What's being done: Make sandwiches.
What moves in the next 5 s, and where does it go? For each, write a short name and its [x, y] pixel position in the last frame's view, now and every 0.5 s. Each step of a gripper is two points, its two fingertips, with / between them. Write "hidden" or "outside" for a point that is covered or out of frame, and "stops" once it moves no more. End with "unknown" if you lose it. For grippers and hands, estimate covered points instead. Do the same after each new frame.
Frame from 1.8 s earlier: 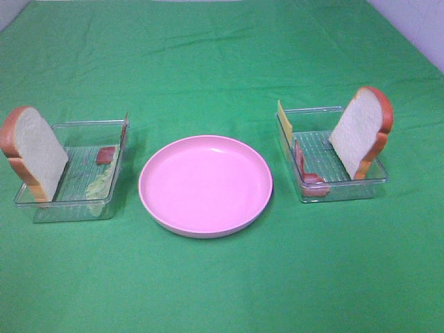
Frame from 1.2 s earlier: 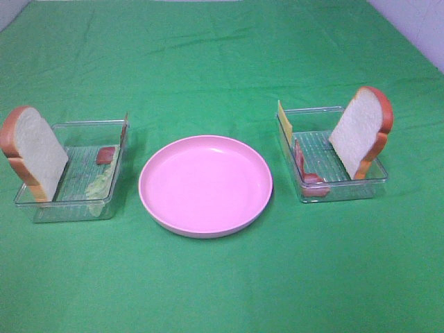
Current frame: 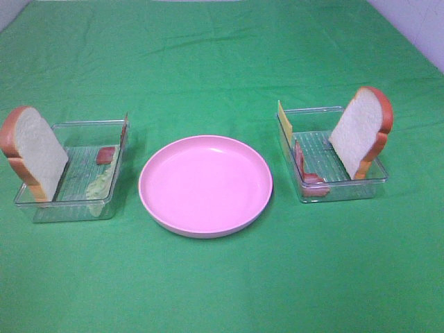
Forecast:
slice of white bread: [35, 154] [35, 154] [35, 154] [35, 154] [35, 154] [35, 154] [35, 154] [37, 155] [42, 136] [46, 87] [79, 50]
left gripper: outside outside outside outside outside [0, 116]/[55, 119] [1, 125]/[52, 127] [8, 141]/[51, 144] [14, 125]/[41, 129] [10, 74]/[40, 78] [36, 36]/[67, 38]

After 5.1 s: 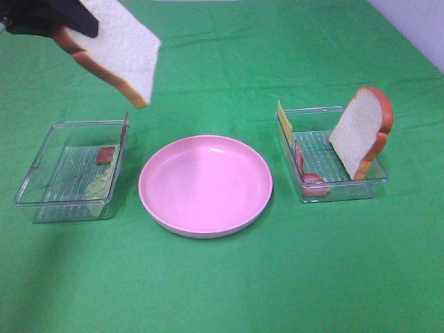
slice of white bread: [110, 49] [194, 107] [218, 157] [219, 174] [212, 179] [205, 184] stops
left gripper: [66, 35]/[96, 36] [157, 96]/[183, 99] [188, 147]/[213, 149] [173, 137]/[206, 138] [141, 104]/[187, 105] [108, 70]/[168, 71] [93, 77]/[154, 78] [82, 92]/[141, 94] [71, 108]/[128, 111] [73, 147]/[125, 151] [71, 162]/[123, 166]

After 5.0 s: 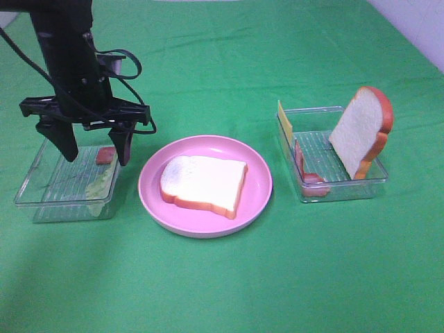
pale green lettuce leaf: [102, 183] [102, 183] [101, 183] [110, 175] [151, 135] [184, 117] [202, 144] [214, 167] [203, 174] [198, 178] [198, 178]
left gripper: [71, 162]/[123, 166] [82, 163]/[118, 167] [92, 165]/[113, 168] [107, 158]/[116, 160] [144, 119]/[152, 120] [173, 102]/[180, 102] [185, 131]/[192, 131] [191, 149]/[202, 150] [174, 130]/[207, 128] [135, 102]/[183, 100] [91, 85]/[143, 85]

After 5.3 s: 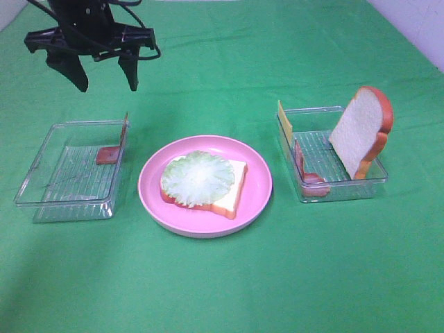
bacon strip: [114, 147] [114, 147] [114, 147] [113, 146] [156, 124] [188, 122] [197, 141] [206, 160] [209, 166] stops
left gripper: [84, 92]/[134, 91] [91, 122]/[138, 122] [103, 132]/[128, 132] [112, 131]/[120, 131] [148, 108]/[154, 106] [168, 106]/[179, 104] [166, 123]/[185, 124] [165, 141]/[191, 145] outside outside outside

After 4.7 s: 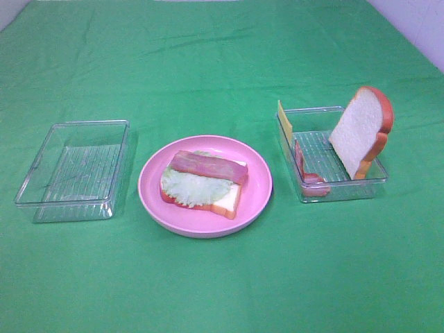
bacon strip: [308, 176] [308, 176] [308, 176] [308, 176] [308, 176] [308, 176] [308, 176] [308, 176] [308, 171] [309, 159] [300, 129]
right gripper: outside outside outside outside outside [357, 100]/[407, 108] [321, 110]/[366, 112] [293, 133]/[333, 133] [290, 148]/[321, 147] [297, 140]/[312, 141] [296, 110]/[302, 112]

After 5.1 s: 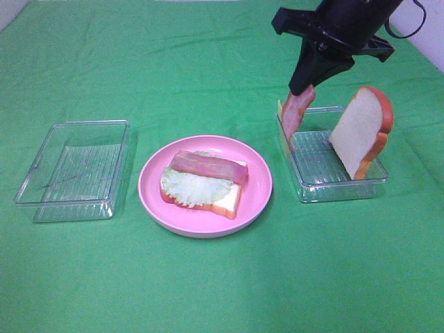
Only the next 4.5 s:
bacon strip: [295, 113] [223, 103] [171, 135] [176, 157] [195, 166] [210, 173] stops
right gripper: [292, 92]/[298, 94] [217, 76]/[222, 80] [162, 109]/[165, 114] [176, 126]/[189, 129] [205, 123]/[234, 123] [232, 121]/[273, 118] [250, 119]/[288, 117] [266, 120]/[300, 117] [275, 127]/[297, 124] [279, 129]/[294, 125]

